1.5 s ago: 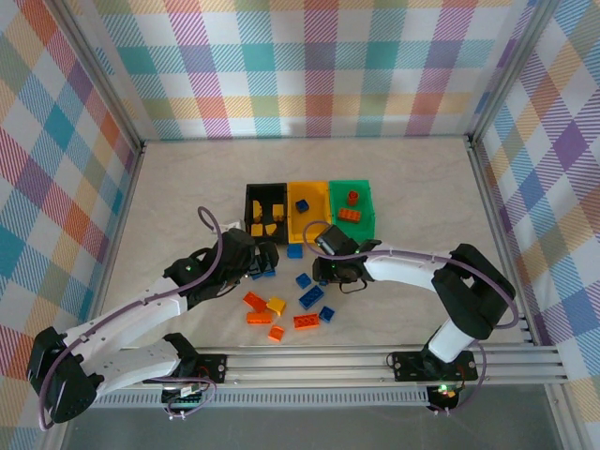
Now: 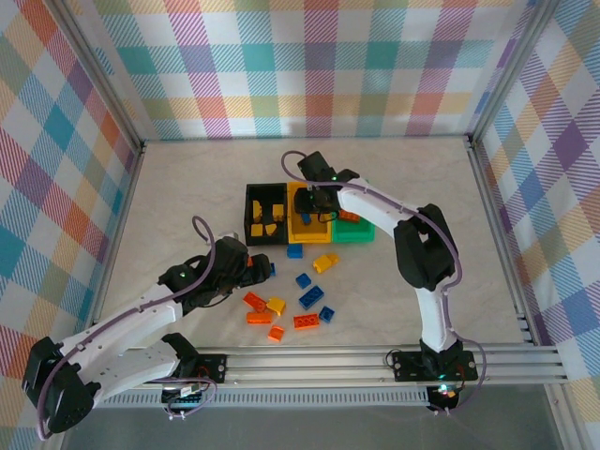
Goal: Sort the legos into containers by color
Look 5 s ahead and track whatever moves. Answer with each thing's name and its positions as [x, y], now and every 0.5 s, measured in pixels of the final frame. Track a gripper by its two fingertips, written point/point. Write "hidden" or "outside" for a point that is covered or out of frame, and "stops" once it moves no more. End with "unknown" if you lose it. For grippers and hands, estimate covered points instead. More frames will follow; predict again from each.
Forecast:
small blue lego brick: [326, 314] [326, 314] [326, 314] [337, 286] hidden hidden hidden hidden hidden hidden [300, 218]
robot's left gripper: [230, 272]/[262, 264] [231, 274]/[263, 265] [230, 273]/[261, 264] [228, 274]/[260, 264] [229, 275]/[261, 265] [230, 275]/[262, 265] [230, 274]/[261, 264] [230, 274]/[261, 264] [228, 276]/[259, 266] [229, 278]/[260, 270] [241, 287]/[271, 285]
robot's right gripper: [300, 206]/[314, 206] [309, 224]/[329, 222] [326, 309]/[345, 300] [323, 320]/[342, 309] [329, 294]/[349, 288] [333, 273]/[352, 269] [339, 272]/[351, 269] [318, 239]/[329, 237] [299, 214]/[313, 212] [298, 213]/[317, 210] [316, 248]/[335, 245]

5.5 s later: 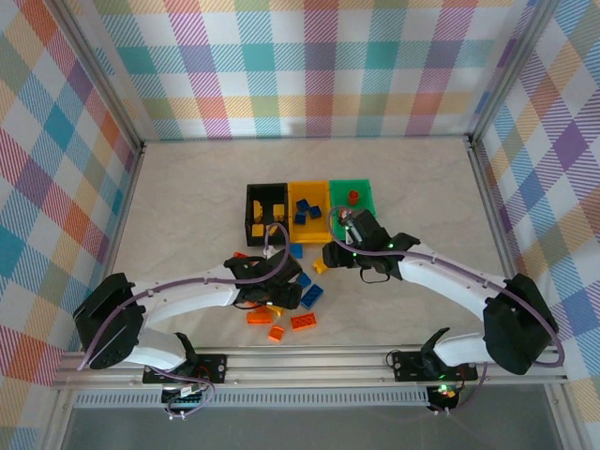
yellow lego brick: [276, 306] [276, 306] hidden hidden hidden hidden [265, 214] [265, 214] [265, 214] [265, 214] hidden
robot's left gripper: [264, 288]/[292, 295] [265, 294]/[286, 301] [266, 298]/[285, 305] [273, 290]/[286, 294] [257, 209]/[270, 207] [255, 209]/[280, 206] [256, 219]/[290, 214] [230, 263]/[262, 255] [227, 266]/[260, 257] [221, 267]/[253, 257] [220, 274]/[252, 264]
robot's right gripper: [327, 255]/[347, 253] [329, 255]/[349, 253] [331, 253]/[352, 251] [332, 252]/[353, 251] [333, 250]/[354, 249] [330, 251]/[352, 249] [320, 262]/[343, 258] [312, 266]/[331, 257] [315, 265]/[328, 259] [293, 239]/[305, 234] [259, 209]/[273, 204]

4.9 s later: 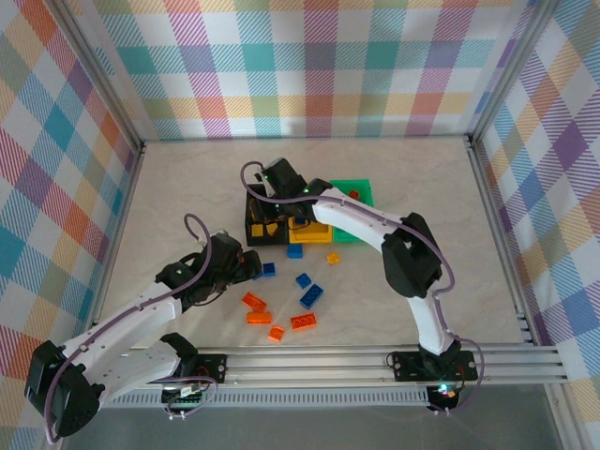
long orange lego brick: [259, 318] [259, 319] [260, 321] [261, 323] [259, 324] [277, 399] [287, 429] [287, 429] [287, 429] hidden hidden
robot's left gripper: [219, 271]/[252, 261] [222, 276]/[254, 266] [233, 293]/[264, 287] [238, 316]/[271, 316] [243, 319]/[263, 319] [248, 321]/[266, 320] [240, 303]/[275, 300] [230, 288]/[265, 285] [220, 268]/[256, 266] [197, 264]/[235, 263] [197, 266]/[235, 264]
robot's right gripper: [258, 209]/[271, 205] [258, 205]/[279, 199] [290, 240]/[310, 234] [306, 254]/[327, 248] [309, 255]/[330, 250] [311, 251]/[332, 246] [308, 292]/[327, 281] [308, 396]/[320, 369] [297, 448]/[303, 403] [287, 448]/[288, 406] [286, 443]/[286, 416]

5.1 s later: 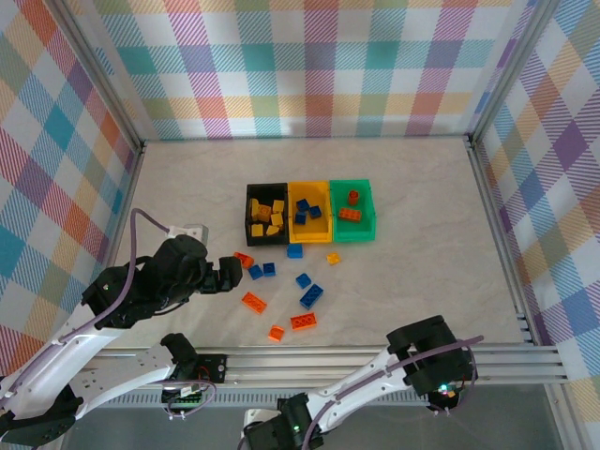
long orange lego brick: [254, 302] [254, 302] [254, 302] [254, 302] [254, 302] [254, 302] [255, 303] [266, 307] [271, 310] hidden hidden
robot's left gripper: [197, 266]/[235, 264] [206, 272]/[243, 270] [225, 274]/[260, 272] [227, 273]/[261, 269] [234, 275]/[266, 272] [238, 299]/[267, 295] [238, 301]/[260, 296] [255, 300]/[273, 297] [228, 282]/[259, 271] [208, 290]/[240, 277] [206, 290]/[238, 277]
robot's right gripper: [286, 438]/[287, 411] [291, 333]/[305, 314] [324, 209]/[345, 207] [333, 201]/[356, 202] [323, 202]/[352, 204] [317, 240]/[346, 237] [319, 240]/[347, 236] [318, 246]/[346, 241] [279, 288]/[304, 273] [263, 311]/[283, 294] [269, 307]/[278, 299]

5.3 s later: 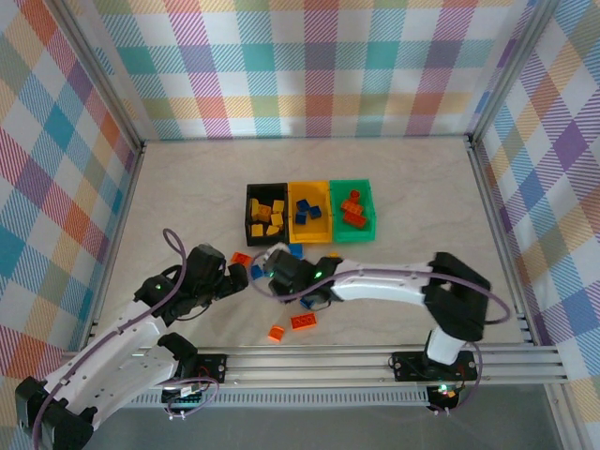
small blue lego brick: [255, 272] hidden hidden hidden hidden hidden hidden [307, 227] stops
small blue lego brick: [269, 269] [269, 269] [269, 269] [271, 267] [274, 264] [277, 261] stops
robot's left gripper: [208, 288]/[240, 275] [222, 285]/[253, 273] [227, 286]/[257, 277] [240, 279]/[263, 273] [240, 273]/[260, 269] [248, 269]/[258, 268] [290, 204]/[300, 202] [299, 204]/[323, 202] [269, 221]/[302, 218] [224, 264]/[256, 254] [220, 265]/[253, 255]
robot's right gripper: [277, 286]/[287, 279] [336, 204]/[348, 204] [326, 197]/[352, 197] [324, 224]/[351, 221] [327, 222]/[354, 219] [329, 225]/[356, 222] [336, 236]/[364, 235] [336, 250]/[363, 248] [326, 261]/[350, 258] [325, 260]/[340, 255] [325, 255]/[336, 251]

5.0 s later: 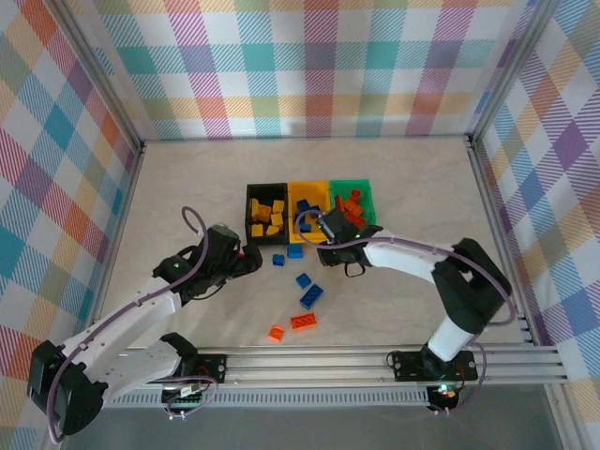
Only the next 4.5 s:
robot's left gripper: [220, 266]/[253, 255] [214, 281]/[246, 270] [219, 290]/[250, 279] [251, 316]/[279, 318] [264, 324]/[289, 330] [263, 326]/[293, 336] [271, 331]/[295, 342] [277, 331]/[290, 336] [268, 293]/[279, 294] [328, 209]/[338, 210]
robot's right gripper: [324, 254]/[335, 251] [263, 217]/[274, 212] [253, 206]/[274, 199] [278, 221]/[304, 214] [309, 229]/[337, 224] [313, 231]/[341, 227] [319, 230]/[346, 227] [321, 230]/[349, 227] [329, 231]/[358, 230] [346, 243]/[374, 244]

